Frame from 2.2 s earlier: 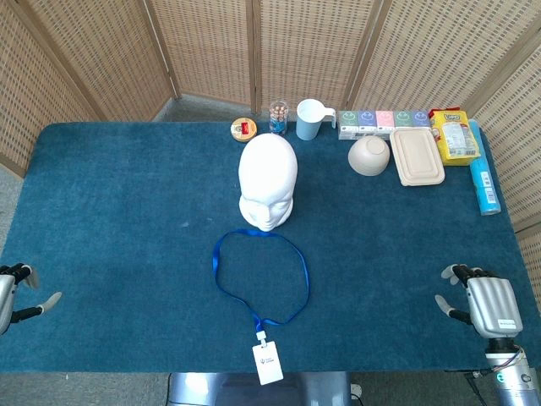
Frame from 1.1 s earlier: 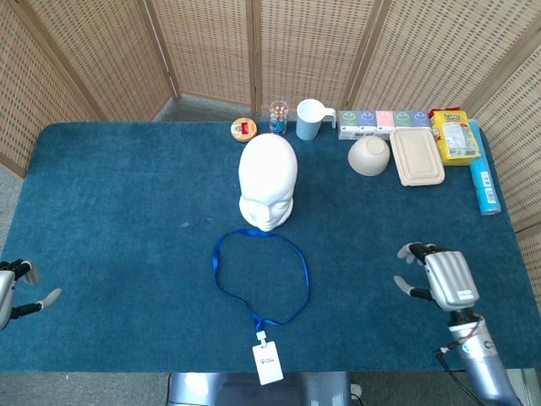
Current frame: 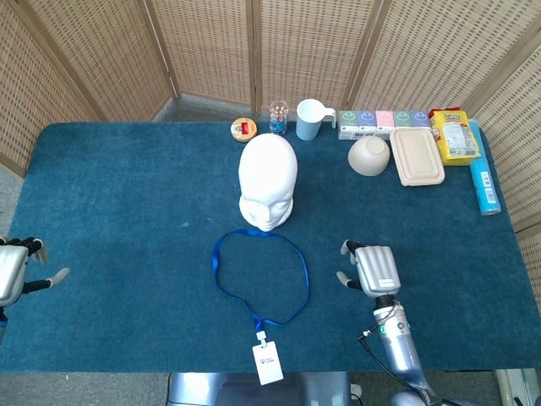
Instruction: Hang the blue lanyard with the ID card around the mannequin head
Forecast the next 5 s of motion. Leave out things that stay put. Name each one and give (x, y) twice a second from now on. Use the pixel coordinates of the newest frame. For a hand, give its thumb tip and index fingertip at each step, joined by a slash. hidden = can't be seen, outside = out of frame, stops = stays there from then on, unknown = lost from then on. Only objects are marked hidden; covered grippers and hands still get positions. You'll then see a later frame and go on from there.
right robot hand: (337, 272)/(341, 252) (320, 275)/(324, 255) (304, 277)/(307, 257) (298, 274)/(301, 255) (298, 271)/(302, 255) (299, 270)/(303, 254) (303, 266)/(307, 251) (305, 260)/(309, 248) (306, 257)/(309, 247) (307, 255)/(309, 247) (309, 253)/(309, 248)

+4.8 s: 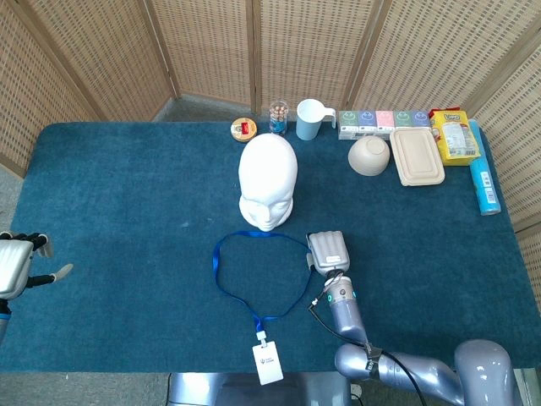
left robot hand: (72, 265)/(52, 256) (70, 266)/(49, 255) (69, 266)/(48, 255) (70, 266)/(49, 255) (74, 266)/(53, 255) (101, 267)/(85, 253) (147, 256)/(134, 240) (189, 260)/(179, 242) (211, 263)/(201, 245) (217, 258)/(206, 242) (222, 254)/(210, 241)

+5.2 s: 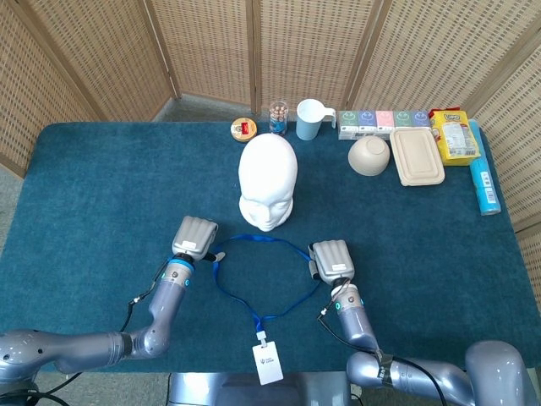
blue lanyard with ID card: (265, 307) (265, 308) (265, 308) (265, 309) (265, 308) (263, 304) (259, 299) (256, 292) (252, 277) (250, 251) (249, 222)
left robot hand: (224, 254)/(212, 240) (226, 251)/(215, 240) (224, 248)/(214, 240) (221, 245)/(214, 240) (219, 242)/(213, 240) (214, 239)/(209, 236) (208, 234)/(203, 232) (210, 229)/(205, 228) (215, 218)/(209, 216) (219, 196)/(211, 195) (221, 173)/(212, 172)
right robot hand: (311, 261)/(312, 257) (312, 261)/(313, 257) (313, 261)/(314, 257) (314, 261)/(314, 257) (314, 261)/(314, 257) (312, 258)/(312, 255) (309, 258)/(310, 255) (300, 254)/(301, 250) (290, 244)/(292, 239) (288, 221)/(290, 215) (287, 195)/(289, 189)

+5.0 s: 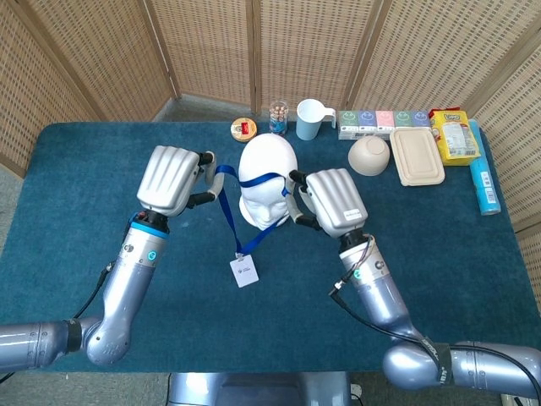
blue lanyard with ID card: (249, 222) (254, 193) (261, 175) (266, 178) (266, 180) (266, 181) (264, 187) (262, 207) (262, 221) stops
left robot hand: (221, 173)/(212, 172) (225, 151)/(216, 151) (217, 140)/(208, 140) (211, 140)/(203, 141) (208, 142)/(201, 142) (214, 145)/(206, 145) (216, 147)/(205, 146) (218, 153)/(203, 149) (213, 159)/(195, 152) (194, 171)/(172, 163) (158, 191)/(137, 182)
right robot hand: (287, 195)/(289, 189) (294, 163)/(296, 157) (314, 145)/(316, 140) (325, 142)/(326, 138) (325, 140)/(327, 136) (324, 137)/(325, 133) (320, 136)/(324, 134) (317, 133)/(326, 133) (323, 127)/(332, 127) (338, 135)/(343, 134) (365, 165)/(368, 160)

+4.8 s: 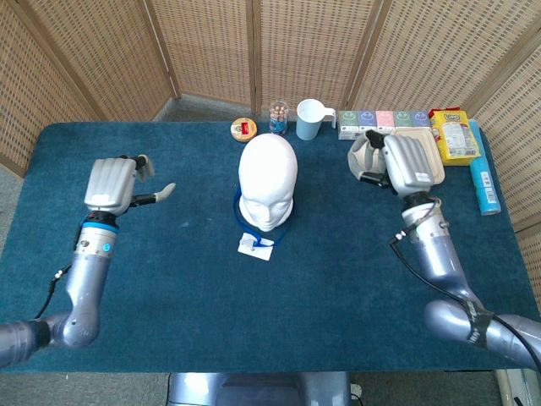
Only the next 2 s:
left robot hand: (174, 184)/(153, 174) (134, 200)/(112, 193) (79, 239)/(59, 233) (64, 269)/(45, 262) (58, 298)/(39, 290)
right robot hand: (351, 153)/(353, 149) (387, 183)/(389, 177) (412, 213)/(417, 207) (429, 243)/(436, 237) (446, 270)/(454, 264)

